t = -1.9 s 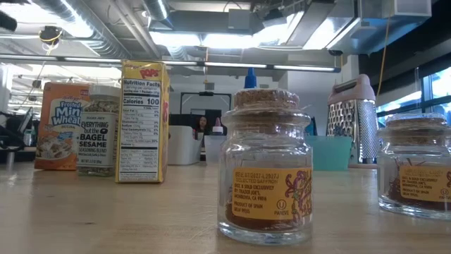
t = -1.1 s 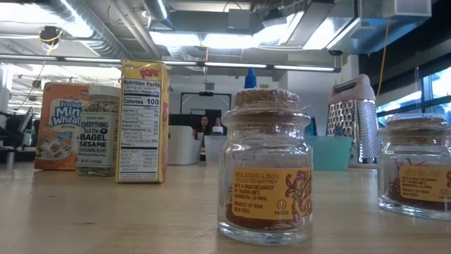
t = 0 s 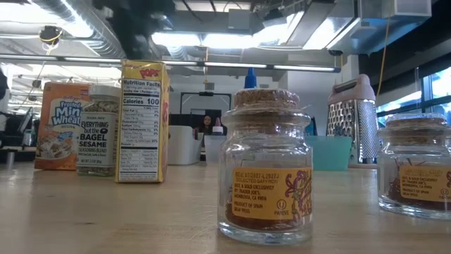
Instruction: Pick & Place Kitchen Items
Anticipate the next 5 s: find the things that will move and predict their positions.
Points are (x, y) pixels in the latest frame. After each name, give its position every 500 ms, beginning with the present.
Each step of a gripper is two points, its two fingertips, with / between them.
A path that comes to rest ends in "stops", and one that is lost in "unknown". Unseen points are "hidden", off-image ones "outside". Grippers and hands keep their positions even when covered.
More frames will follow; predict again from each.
small clear bottle with blue top: hidden hidden hidden hidden (165, 101) (167, 114) (169, 124) (170, 133) (171, 134) (171, 137) (172, 140)
robot's left gripper: (140, 58)/(129, 57) (167, 74)/(161, 72) (163, 84)/(157, 82) (161, 90)/(155, 89) (161, 95)/(156, 94) (162, 111)/(157, 109) (165, 121)/(160, 119) (166, 128)/(161, 127) stops

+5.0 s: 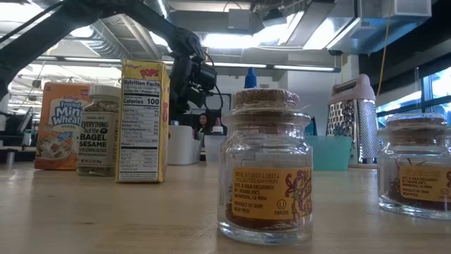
robot's left gripper: (169, 129)/(163, 128) (169, 129)/(163, 127) (171, 129)/(164, 128) (166, 110)/(159, 108) (170, 58)/(161, 50) (165, 28)/(157, 11) (159, 18)/outside outside outside outside outside

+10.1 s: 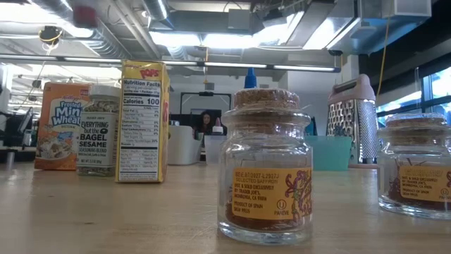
red and white bottle: (84, 4) (179, 42) (221, 75) (222, 98) (220, 113) (219, 125) (219, 133) (219, 137) (220, 140) stops
robot's left gripper: (90, 4)/outside (182, 50)/(172, 48) (223, 81)/(218, 80) (222, 111)/(221, 110) (221, 116)/(223, 114) (215, 127)/(219, 126) (222, 131)/(226, 131) (220, 137)/(224, 137) stops

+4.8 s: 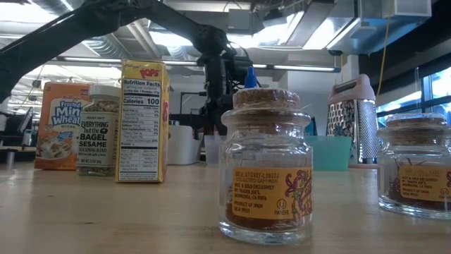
robot's left gripper: (218, 138)/(223, 137) (218, 138)/(223, 137) (215, 138)/(220, 137) (221, 111)/(226, 110) (213, 61)/(216, 57) (184, 1)/outside outside outside outside (59, 29)/(34, 6) (74, 5)/outside

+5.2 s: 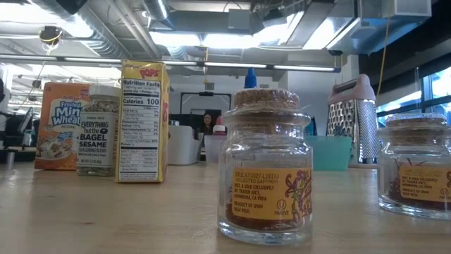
robot's left gripper: outside (85, 16)/outside (77, 47)/(57, 30) (64, 83)/(38, 67) (59, 95)/(37, 79) (57, 100)/(33, 83) (56, 99)/(28, 81) (58, 100)/(31, 82) (67, 102)/(40, 83) (72, 101)/(49, 81) (75, 106)/(53, 88)

